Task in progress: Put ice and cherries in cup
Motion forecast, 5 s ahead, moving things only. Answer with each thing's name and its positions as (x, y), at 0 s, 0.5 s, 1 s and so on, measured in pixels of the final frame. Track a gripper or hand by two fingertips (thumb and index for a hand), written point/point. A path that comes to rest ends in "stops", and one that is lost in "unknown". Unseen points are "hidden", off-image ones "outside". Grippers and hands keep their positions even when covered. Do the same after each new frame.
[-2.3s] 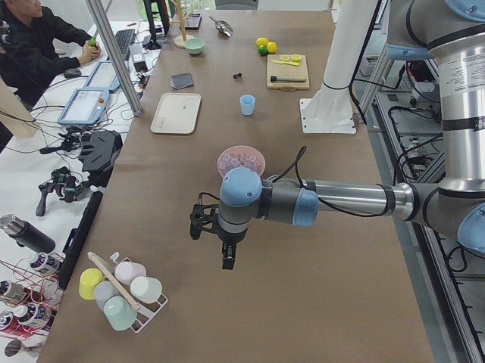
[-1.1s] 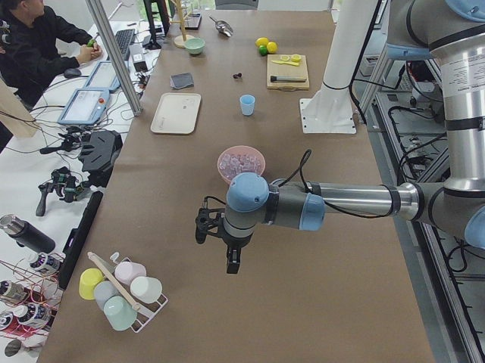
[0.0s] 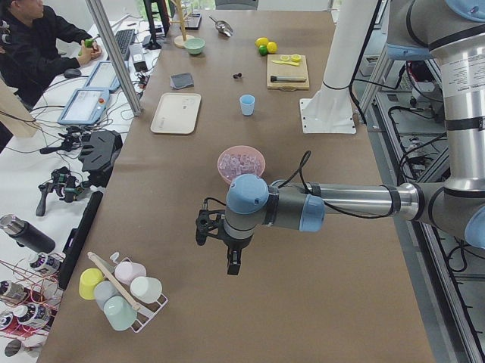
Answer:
robot's left gripper: (231, 269)/(233, 240) (231, 269)/(233, 240) (231, 269)/(233, 241) (231, 269)/(233, 240) (220, 246)/(226, 219) (204, 215)/(217, 192) (204, 189)/(217, 170) (211, 160)/(222, 143) (222, 143)/(232, 129) (229, 152)/(240, 138) (229, 159)/(239, 145)

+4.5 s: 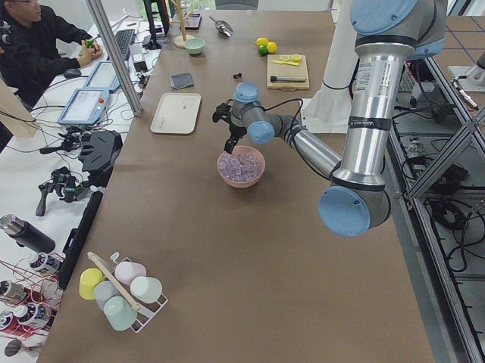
clear ice cube: (231, 161) (231, 161) (231, 161) (231, 161) (231, 161) (231, 161) (231, 161) (231, 161) (231, 161) (230, 150) (228, 136)
robot's left gripper: (229, 153)/(240, 139) (228, 159)/(239, 145) (229, 162)/(239, 149) (228, 164)/(238, 152) (228, 165)/(238, 153) (228, 165)/(237, 153) (228, 166)/(237, 156) (229, 166)/(236, 156) (231, 164)/(236, 157) (234, 161)/(237, 156) (231, 154)/(234, 150)

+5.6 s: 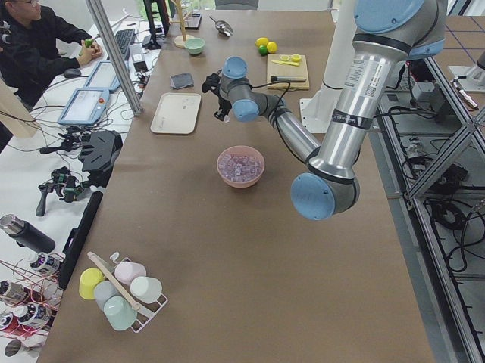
clear ice cube: (226, 119) (233, 110) (240, 101) (244, 96) hidden hidden hidden hidden hidden hidden hidden
hand on the left: (83, 42)/(95, 49) (83, 42)/(95, 49) (83, 42)/(95, 49) (83, 42)/(95, 49) (83, 42)/(95, 49) (83, 42)/(95, 49) (83, 42)/(95, 49) (86, 42)/(96, 49) (90, 43)/(98, 49) (94, 44)/(99, 49) (95, 44)/(100, 49)
robot's left gripper: (222, 121)/(226, 116) (237, 92)/(240, 88) (244, 92)/(246, 88) (242, 96)/(244, 92) (242, 96)/(244, 91) (241, 97)/(249, 85) (234, 101)/(243, 88) (233, 123)/(242, 109) (229, 137)/(241, 125) (226, 137)/(243, 130) (226, 155)/(246, 150)

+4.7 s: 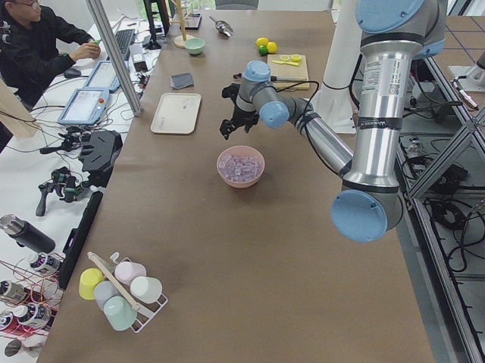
robot's left gripper: (226, 139)/(245, 133) (228, 164)/(247, 158) (227, 169)/(244, 165) (221, 171)/(237, 169) (217, 172)/(232, 170) (218, 172)/(234, 170) (223, 175)/(239, 172) (228, 178)/(243, 176) (229, 179)/(244, 177) (230, 180)/(244, 178) (232, 182)/(246, 180)

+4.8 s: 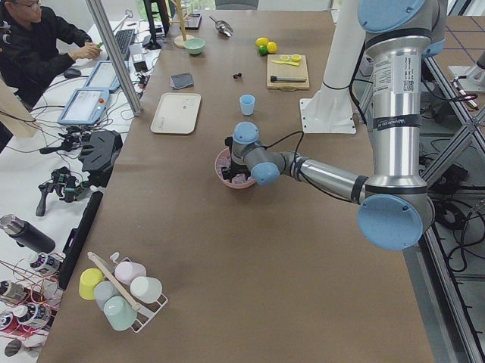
clear ice cube: (241, 178) (241, 178) (242, 178) (242, 178) (243, 175) (243, 165) hidden hidden hidden (248, 98) (246, 98)
robot's left gripper: (231, 182)/(245, 179) (233, 182)/(247, 180) (235, 182)/(249, 180) (237, 182)/(246, 181) (239, 180)/(245, 179) (240, 168)/(246, 166) (236, 127)/(241, 124) (241, 100)/(245, 97) (248, 93)/(251, 89) stops

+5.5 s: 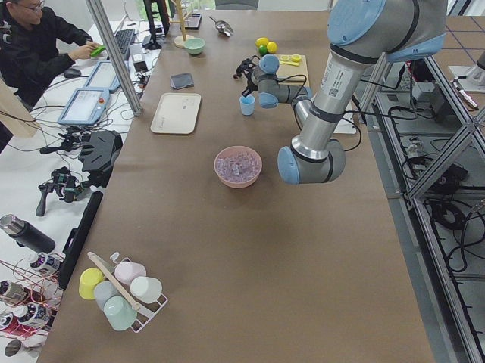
robot's left gripper: (245, 95)/(249, 92) (245, 97)/(248, 94) (243, 100)/(251, 92) (239, 100)/(250, 89) (230, 123)/(240, 109) (232, 153)/(240, 136) (235, 162)/(239, 145) (237, 166)/(241, 150) (238, 167)/(241, 154) (234, 171)/(239, 159) (234, 174)/(239, 162)

